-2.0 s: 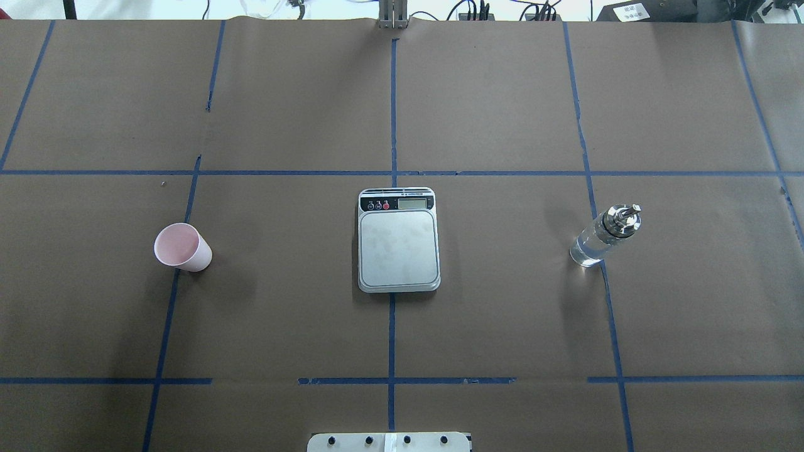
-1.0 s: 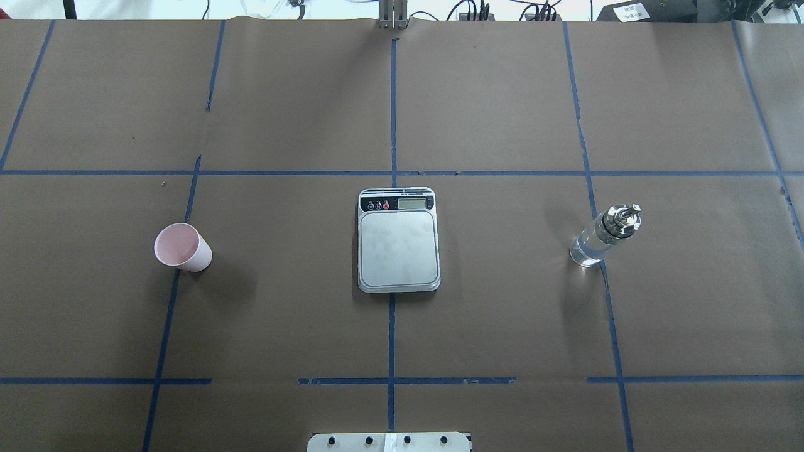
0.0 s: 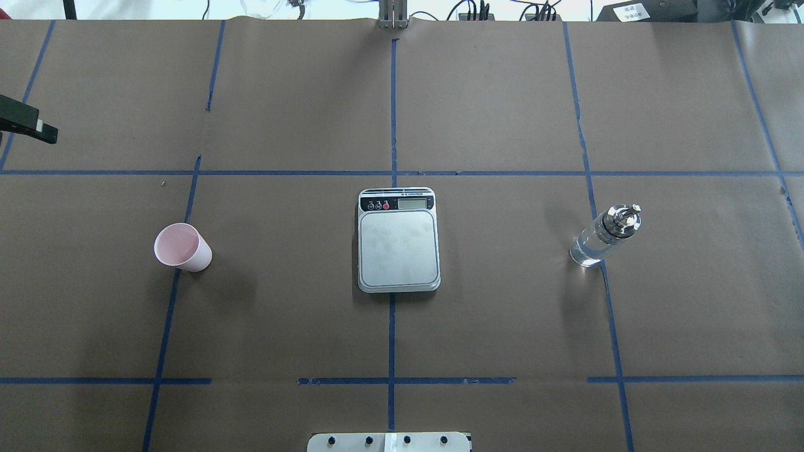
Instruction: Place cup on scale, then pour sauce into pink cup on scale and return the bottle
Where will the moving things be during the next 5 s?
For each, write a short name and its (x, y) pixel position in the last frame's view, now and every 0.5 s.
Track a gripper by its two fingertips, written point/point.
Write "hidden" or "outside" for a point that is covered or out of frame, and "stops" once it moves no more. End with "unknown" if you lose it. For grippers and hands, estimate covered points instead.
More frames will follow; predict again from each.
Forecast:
pink cup: (183, 247) (183, 247) (183, 247) (183, 247) (184, 247) (186, 247) (188, 246) (214, 218) (310, 197) (382, 219) (391, 227)
robot's left gripper: (0, 140)/(52, 138) (57, 177)/(110, 167) (110, 223)/(160, 209) (125, 242)/(175, 230) (134, 257)/(183, 247) (145, 259)/(180, 252) (169, 252)/(170, 252) (192, 226)/(194, 226) (286, 202)/(288, 201) (361, 228)/(362, 227) (377, 238)/(378, 237)

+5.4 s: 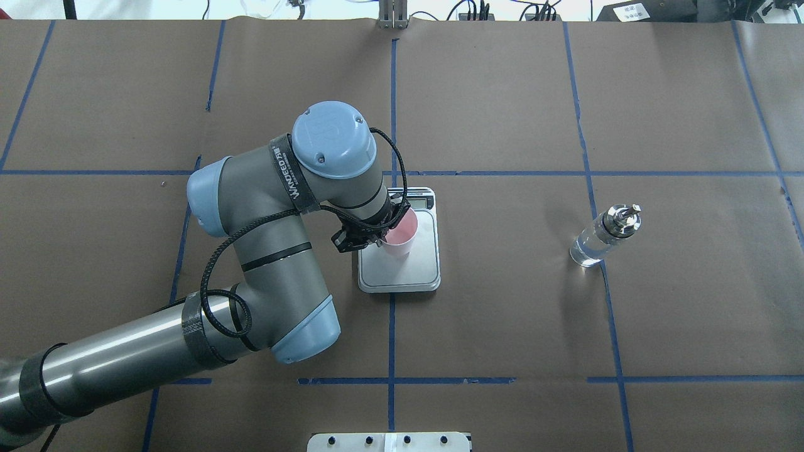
robot's left gripper: (379, 241)/(380, 240) (373, 244)/(389, 233) (347, 239)/(395, 211) (303, 215)/(359, 190) (217, 194)/(279, 174) (150, 150)/(215, 138) (68, 111)/(137, 111) outside/(42, 103) outside outside outside
robot's right gripper: outside outside outside outside (688, 166)/(751, 178) (605, 228)/(667, 235) (608, 282)/(668, 283) (612, 280)/(665, 279) (608, 269)/(659, 267) (591, 266)/(640, 264) (585, 269)/(634, 265)

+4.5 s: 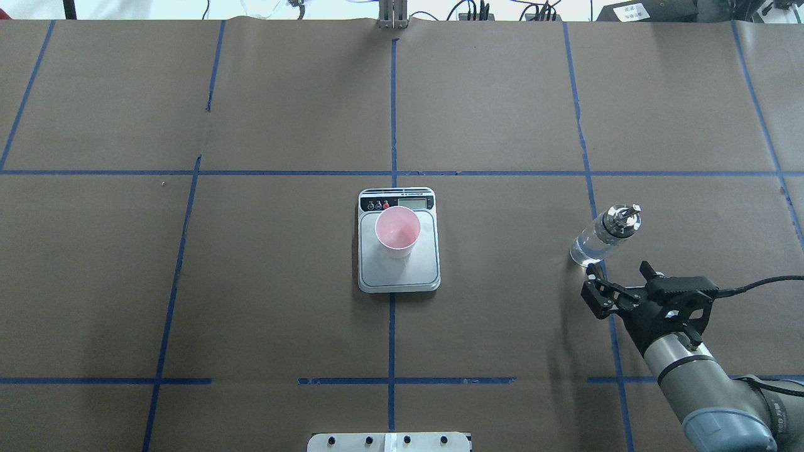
clear glass bottle with metal spout: (604, 236) (604, 236) (604, 236) (604, 236) (604, 236) (604, 236) (595, 228) (596, 193) (594, 167) (586, 157) (570, 160)
robot's right gripper: (590, 266)/(640, 264) (585, 269)/(634, 266) (588, 261)/(638, 257) (575, 243)/(624, 239) (577, 234)/(627, 231) (574, 230)/(622, 228) (573, 221)/(606, 219) (572, 189)/(607, 185) (570, 160)/(608, 153) (567, 153)/(606, 135) (551, 153)/(589, 133)

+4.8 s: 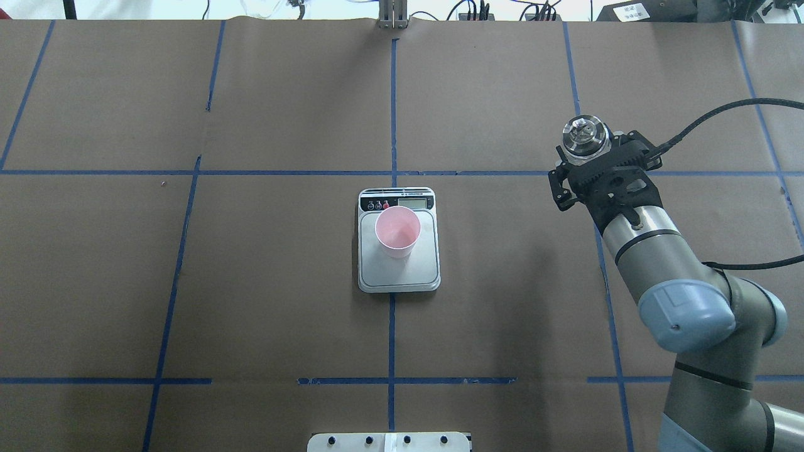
clear glass bottle with metal spout: (577, 154) (559, 167) (531, 180) (509, 184) (500, 174) stops
robot's right gripper: (561, 149)/(599, 129) (541, 164)/(577, 143) (509, 180)/(542, 160) (495, 184)/(522, 162) (483, 173)/(504, 150) (489, 171)/(503, 149) (496, 165)/(503, 144) (498, 163)/(502, 144) (498, 163)/(502, 145) stops

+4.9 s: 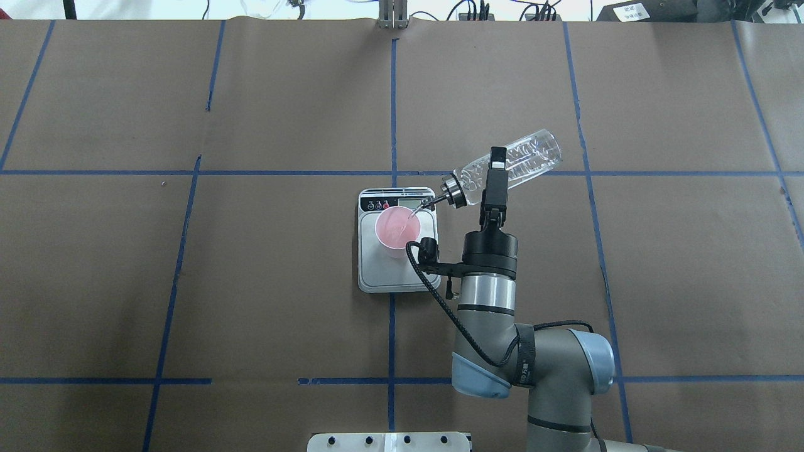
clear glass bottle with metal spout: (501, 168) (498, 171) (496, 174) (491, 176) (485, 176) (481, 174) (518, 162) (568, 147) (595, 153) (614, 167) (611, 175)
robot's right gripper: (495, 165)/(498, 148) (492, 168)/(496, 151) (487, 171)/(497, 153) (482, 173)/(496, 154) (473, 173)/(495, 154) (462, 169)/(496, 152) (483, 155)/(522, 143) (541, 138)/(579, 135) (577, 142)/(611, 148) (594, 159)/(628, 164) (592, 168)/(626, 172)

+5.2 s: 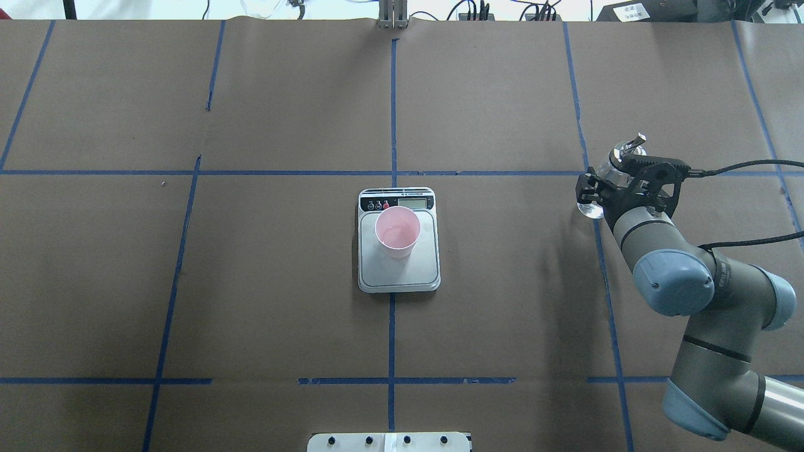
clear glass bottle with metal spout: (608, 180) (609, 183) (609, 185) (609, 186) (609, 187) (609, 189) (608, 192) (609, 195) stops
robot's right gripper: (590, 172)/(624, 175) (592, 175)/(625, 179) (592, 176)/(626, 180) (591, 178)/(625, 181) (591, 180)/(625, 183) (591, 181)/(625, 184) (588, 182)/(629, 186) (583, 189)/(631, 193) (599, 221)/(649, 224) (604, 265)/(659, 267) (621, 289)/(681, 291)

